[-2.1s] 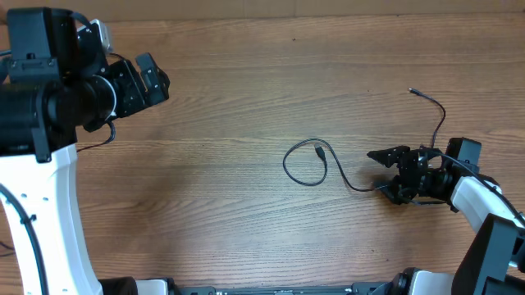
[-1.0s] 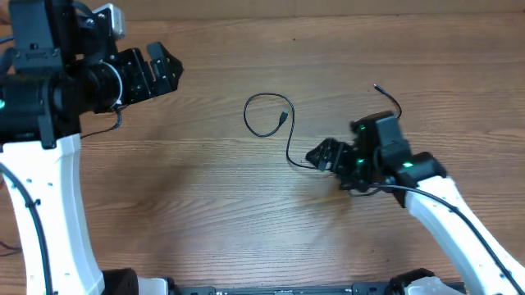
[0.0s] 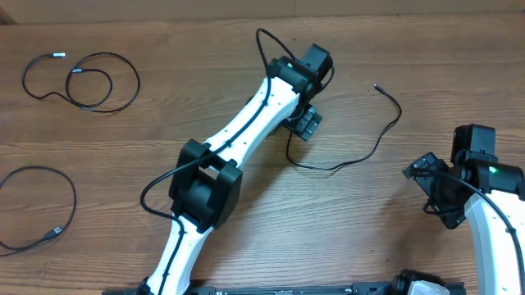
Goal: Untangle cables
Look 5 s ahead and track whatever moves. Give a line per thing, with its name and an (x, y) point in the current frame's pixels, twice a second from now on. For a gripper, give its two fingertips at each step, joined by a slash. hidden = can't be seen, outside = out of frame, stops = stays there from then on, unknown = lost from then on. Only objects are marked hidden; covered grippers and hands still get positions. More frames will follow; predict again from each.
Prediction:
black USB cable: (319, 133) (319, 133) (319, 133) (321, 131) (324, 125) (312, 120) (299, 115) (266, 102) (248, 102) (300, 109) (299, 107)
robot's left gripper: (270, 110)/(302, 130) (272, 123)/(294, 138) (269, 121)/(283, 130) (273, 132)/(273, 132) (314, 100)/(314, 100) (342, 97)/(342, 97) (304, 92)/(304, 92) (191, 57)/(191, 57) (257, 62)/(257, 62) (304, 92)/(304, 92) (305, 76)/(330, 78)
robot's right gripper: (411, 176)/(440, 210) (412, 175)/(441, 210) (413, 169)/(441, 203) (413, 169)/(441, 203) (413, 169)/(441, 203) (413, 169)/(441, 203) (413, 169)/(441, 203) (413, 155)/(440, 189) (410, 155)/(436, 189) (410, 155)/(436, 189) (406, 154)/(432, 188)

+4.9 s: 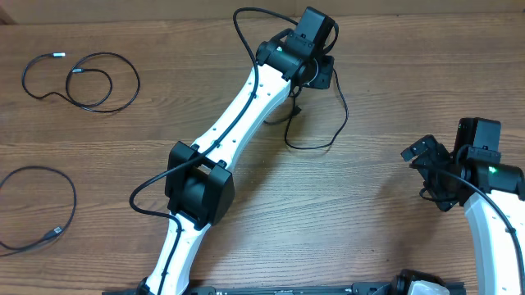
black USB cable: (299, 107) (299, 107) (299, 107) (299, 107) (299, 102) (249, 103) (158, 115) (134, 117) (163, 108) (163, 119) (182, 84)
robot's left gripper: (312, 74)/(323, 74) (287, 107)/(322, 120) (309, 134)/(336, 156) (321, 143)/(331, 152) (327, 132)/(327, 132) (286, 70)/(286, 70) (158, 66)/(158, 66) (102, 46)/(102, 46) (126, 56)/(126, 55) (164, 55)/(165, 55) (172, 66)/(172, 66)

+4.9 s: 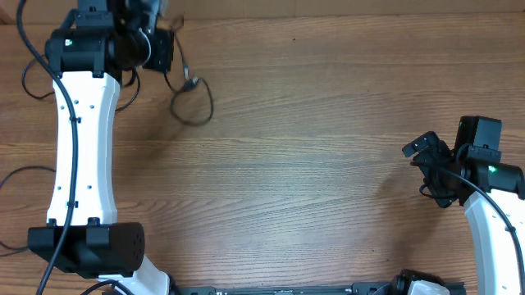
black USB cable: (184, 79) (175, 106) (173, 118) (171, 122) (171, 122) (170, 123) (168, 130) (166, 137) (152, 149) (141, 155) (140, 154)
robot's left gripper: (170, 50)/(170, 50) (180, 119)/(184, 119) (163, 151)/(200, 147) (113, 92)/(159, 79) (160, 95)/(198, 78) (156, 117)/(195, 115) (157, 134)/(191, 128) (175, 142)/(178, 142) (144, 165)/(145, 165) (143, 175)/(144, 175) (124, 120)/(166, 109)

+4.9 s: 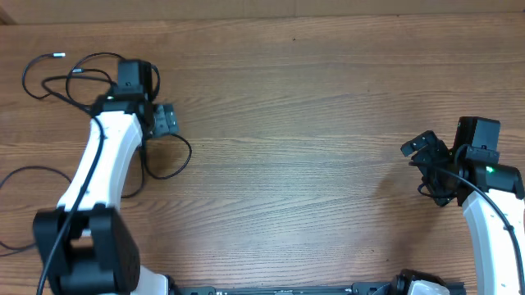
robot's left gripper: (123, 130)/(163, 121) (116, 102)/(165, 92) (86, 173)/(146, 164) (97, 231)/(154, 219) (99, 266)/(156, 255) outside outside outside outside (111, 212)/(164, 209) (139, 169)/(185, 171)

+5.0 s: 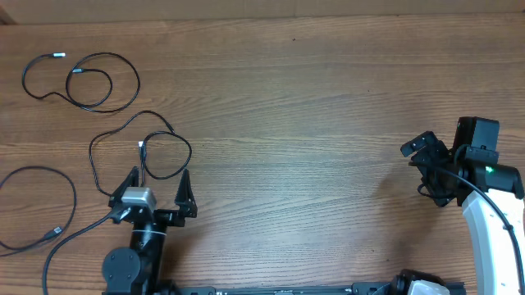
robot's left gripper: (139, 169)/(185, 171) (152, 172)/(195, 175) (147, 172)/(190, 174) stops
robot's right gripper: (406, 148)/(429, 182) (405, 148)/(429, 182) (406, 148)/(429, 182) (406, 148)/(429, 182) (405, 147)/(429, 181) (379, 155)/(415, 168) (391, 158)/(433, 159) (383, 163)/(422, 164) (386, 162)/(425, 165) (384, 163)/(427, 164) (382, 165)/(427, 163)

